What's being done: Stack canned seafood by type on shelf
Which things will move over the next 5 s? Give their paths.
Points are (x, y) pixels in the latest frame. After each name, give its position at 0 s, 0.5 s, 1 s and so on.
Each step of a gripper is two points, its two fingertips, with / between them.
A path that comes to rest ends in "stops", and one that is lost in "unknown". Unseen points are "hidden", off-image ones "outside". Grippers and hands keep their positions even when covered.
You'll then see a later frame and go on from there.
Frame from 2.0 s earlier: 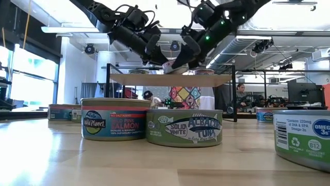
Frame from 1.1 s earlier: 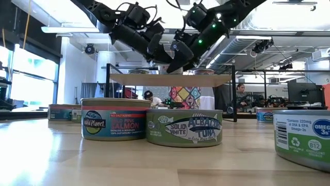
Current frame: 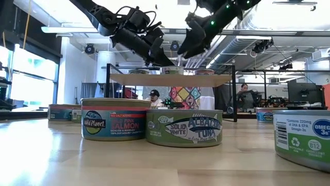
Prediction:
robot's left gripper: (172, 71)/(172, 71) (169, 54)/(169, 54) (170, 67)/(170, 67) (170, 73)/(170, 73) (172, 63)/(172, 63) (158, 46)/(158, 46) (148, 29)/(148, 29) (129, 19)/(129, 19) (129, 21)/(129, 21) (128, 22)/(128, 22) (141, 35)/(141, 35)
robot's right gripper: (178, 55)/(185, 59) (185, 52)/(192, 52) (187, 53)/(192, 55) (190, 50)/(194, 52) (174, 64)/(177, 62) (177, 70)/(182, 69) (179, 51)/(184, 52) (177, 74)/(179, 74) (173, 75)/(175, 75) (172, 47)/(174, 48) (195, 23)/(194, 25)

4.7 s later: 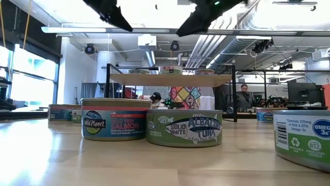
green omega-3 tuna can: (327, 141) (327, 141) (327, 141) (327, 141) (327, 141) (323, 141) (302, 141) (281, 141) stops
robot's left gripper: (132, 31)/(132, 31) (137, 41)/(137, 41) (126, 56)/(126, 56) (126, 53)/(126, 53) (126, 51)/(126, 51) (124, 48)/(124, 48) (124, 49)/(124, 49) (124, 50)/(124, 50) (122, 53)/(122, 53) (138, 81)/(138, 81) (138, 77)/(138, 77)
robot's right gripper: (177, 34)/(178, 35) (217, 18)/(214, 24) (284, 43)/(282, 56) (287, 99)/(284, 95) outside outside outside (236, 128)/(236, 128) (161, 98)/(161, 98) (185, 105)/(185, 105) (142, 104)/(142, 104)

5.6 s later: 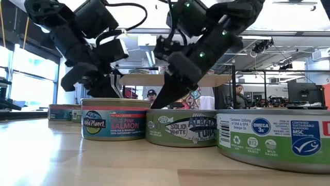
green albacore tuna can: hidden hidden hidden hidden hidden hidden hidden hidden (145, 108) (143, 91) (138, 61)
robot's left gripper: (125, 110)/(125, 110) (129, 90)/(129, 90) (131, 113)/(125, 122) (128, 121)/(128, 122) (132, 115)/(132, 116) (138, 108)/(138, 108) (143, 107)/(139, 115) (139, 117)/(139, 117) (137, 109)/(137, 109) (136, 88)/(136, 88) (132, 45)/(132, 45)
robot's right gripper: (153, 112)/(153, 112) (159, 105)/(159, 105) (156, 105)/(156, 105) (165, 103)/(165, 103) (205, 115)/(205, 115) (199, 113)/(199, 113) (196, 111)/(196, 111) (191, 109)/(191, 108) stops

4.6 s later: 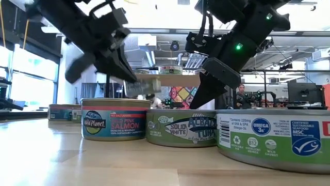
green omega-3 tuna can: (281, 141) (281, 141) (281, 141) (281, 141) (281, 141) (281, 141) (283, 141) (286, 141) stops
green albacore tuna can: (142, 87) (137, 55) (134, 68) (133, 69) (133, 69) (133, 69) hidden hidden hidden (133, 69) (133, 69)
blue and pink salmon can: (115, 119) (115, 119) (115, 119) (115, 119) (115, 119) (115, 119) (135, 115) (169, 108) (185, 106) (169, 105) (156, 105)
robot's left gripper: (135, 80)/(135, 80) (133, 47)/(133, 47) (131, 61)/(131, 61) (134, 60)/(134, 61) (138, 40)/(138, 42) (121, 43)/(115, 43) (127, 97)/(124, 96) (160, 94)/(160, 94) (159, 91)/(159, 91) (141, 98)/(141, 98) (117, 102)/(117, 102)
robot's right gripper: (191, 109)/(192, 109) (191, 108)/(191, 108) (189, 108)/(189, 108) (189, 108)/(189, 108) (211, 115)/(211, 115) (224, 99)/(219, 98) (184, 82)/(184, 80) (199, 86)/(200, 83) (206, 100)/(202, 96) (193, 87)/(189, 87) (182, 102)/(169, 98)

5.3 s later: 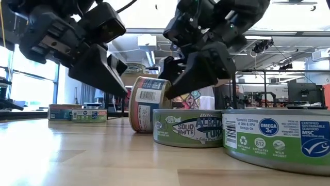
blue and pink salmon can: (151, 105) (150, 105) (150, 104) (148, 104) (152, 105) (153, 105) (158, 105) (168, 105) (166, 106) (164, 106) (161, 106)
robot's left gripper: (126, 97)/(126, 97) (139, 98)/(139, 98) (142, 82)/(142, 82) (94, 89)/(94, 89) (134, 104)/(134, 104) (115, 88)/(115, 88) (121, 114)/(121, 114) (122, 123)/(122, 123) (124, 90)/(124, 90) (128, 79)/(128, 79) (132, 51)/(132, 51)
robot's right gripper: (167, 97)/(150, 94) (167, 102)/(148, 102) (167, 111)/(150, 106) (164, 110)/(149, 105) (175, 98)/(162, 99) (207, 101)/(187, 105) (182, 61)/(160, 73) (206, 74)/(196, 80) (179, 78)/(175, 84) (217, 92)/(209, 95) (163, 58)/(162, 62)

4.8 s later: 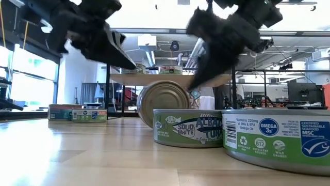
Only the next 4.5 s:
blue and pink salmon can: (163, 106) (160, 106) (135, 105) (119, 105) (119, 105) (109, 105) (101, 104) (116, 104) (124, 104) (127, 105)
robot's left gripper: (135, 69)/(135, 69) (129, 60)/(129, 60) (125, 50)/(125, 50) (79, 90)/(79, 90) (111, 80)/(111, 80) (116, 58)/(116, 58) (65, 86)/(65, 86) (117, 84)/(117, 84) (89, 98)/(89, 98) (87, 84)/(87, 84)
robot's right gripper: (191, 88)/(187, 91) (195, 82)/(194, 83) (146, 53)/(146, 53) (147, 70)/(145, 72) (135, 91)/(130, 94) (147, 90)/(148, 92) (138, 92)/(129, 88) (133, 95)/(124, 88) (141, 101)/(130, 94) (149, 86)/(135, 81)

